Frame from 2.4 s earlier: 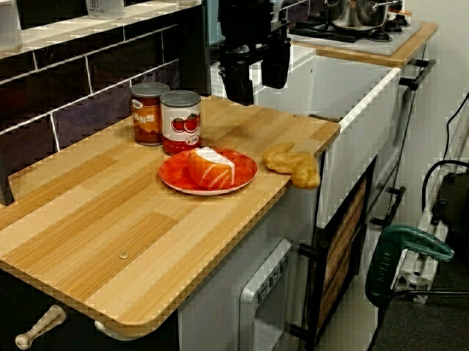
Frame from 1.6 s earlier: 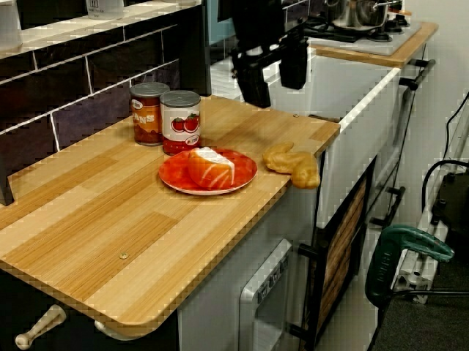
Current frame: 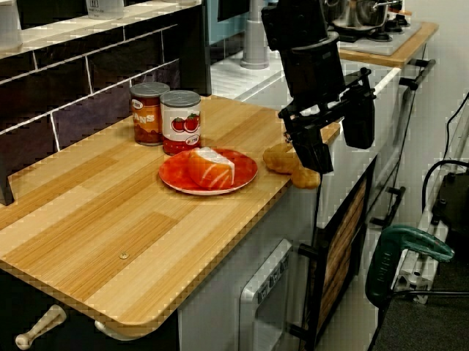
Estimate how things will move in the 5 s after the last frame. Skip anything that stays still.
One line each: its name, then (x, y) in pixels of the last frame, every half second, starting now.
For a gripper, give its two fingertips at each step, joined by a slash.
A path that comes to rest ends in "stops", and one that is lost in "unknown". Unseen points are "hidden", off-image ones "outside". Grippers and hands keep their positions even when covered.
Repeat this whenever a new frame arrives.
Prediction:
toy chicken wing: (293, 165) (293, 165) (293, 165) (293, 165) (287, 161) (279, 157) (269, 152) (255, 143) (240, 134) (228, 127) (224, 125)
black robot gripper: (322, 172)/(358, 147) (330, 191)/(363, 170) (336, 205)/(365, 187) (339, 210)/(364, 196) (326, 194)/(344, 183) (309, 172)/(321, 164) (294, 157)/(301, 151) (281, 152)/(288, 145) (269, 146)/(276, 140) (259, 143)/(265, 136) (259, 146)/(265, 139)

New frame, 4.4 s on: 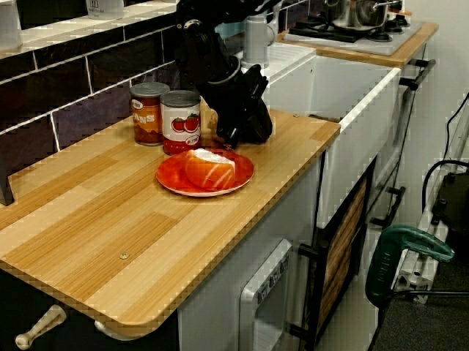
black robot gripper: (259, 142)/(265, 135) (259, 145)/(265, 138) (261, 137)/(267, 130) (258, 116)/(265, 109) (227, 116)/(234, 110) (195, 116)/(203, 111) (163, 116)/(172, 113) (151, 126)/(159, 123) (138, 137)/(146, 132) (131, 145)/(138, 139) (145, 141)/(152, 135)

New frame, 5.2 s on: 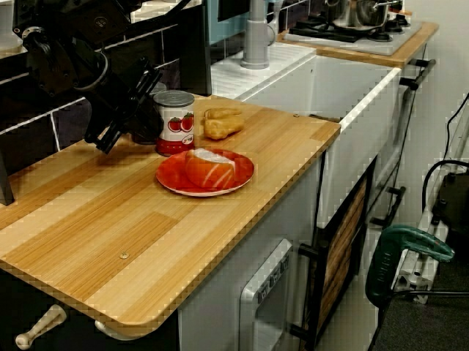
toy chicken wing: (223, 124) (224, 123) (226, 121) (229, 119) (232, 117) stops
white and red tomato can: (174, 124) (191, 118) (202, 114) (205, 112) (209, 110) stops
red plate: (205, 173) (205, 172) (207, 173) (212, 177) (218, 181) stops
black robot gripper: (151, 140)/(158, 133) (177, 145)/(182, 137) (198, 146)/(203, 137) (213, 140)/(219, 132) (229, 135)/(234, 127) (213, 117)/(219, 110) (201, 107)/(207, 100) (194, 106)/(201, 99) (188, 105)/(194, 99) (189, 110)/(195, 103) (191, 114)/(197, 107)

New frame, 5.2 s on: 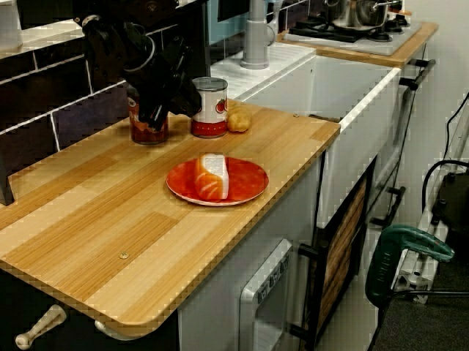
toy chicken wing: (234, 117) (240, 115) (247, 112) (252, 110) stops
white and red tomato can: (209, 108) (214, 103) (219, 99) (223, 95) stops
orange beans can: (148, 113) (149, 111) (149, 109) (151, 107) (157, 107) (163, 106) stops
black robot gripper: (191, 116)/(197, 108) (200, 111)/(206, 104) (209, 107)/(214, 99) (216, 104)/(222, 94) (217, 108)/(228, 85) (218, 111)/(234, 76) (232, 104)/(255, 72) (248, 96)/(278, 72) (262, 91)/(296, 75) (277, 86)/(314, 77) (292, 82)/(332, 80)

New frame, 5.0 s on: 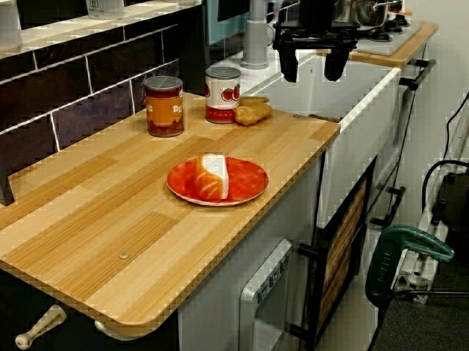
white and red tomato can: (223, 95) (222, 95) (218, 95) (208, 95) (200, 95) (200, 95) (201, 95) (202, 94) (201, 94) (198, 95) (196, 95)
black robot gripper: (292, 82)/(332, 80) (272, 75)/(313, 79) (250, 79)/(291, 84) (234, 84)/(273, 90) (227, 92)/(266, 95) (228, 101)/(269, 101) (230, 104)/(272, 104) (232, 106)/(274, 107) (234, 106)/(276, 106) (235, 102)/(277, 101) (235, 99)/(278, 95)

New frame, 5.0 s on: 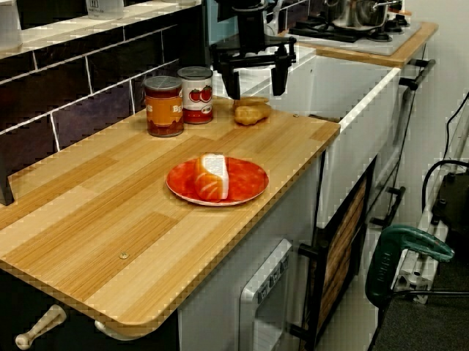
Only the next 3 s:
black robot gripper: (235, 99)/(278, 95) (239, 98)/(281, 94) (240, 99)/(282, 97) (238, 103)/(279, 102) (238, 109)/(276, 107) (239, 115)/(273, 113) (240, 121)/(269, 119)

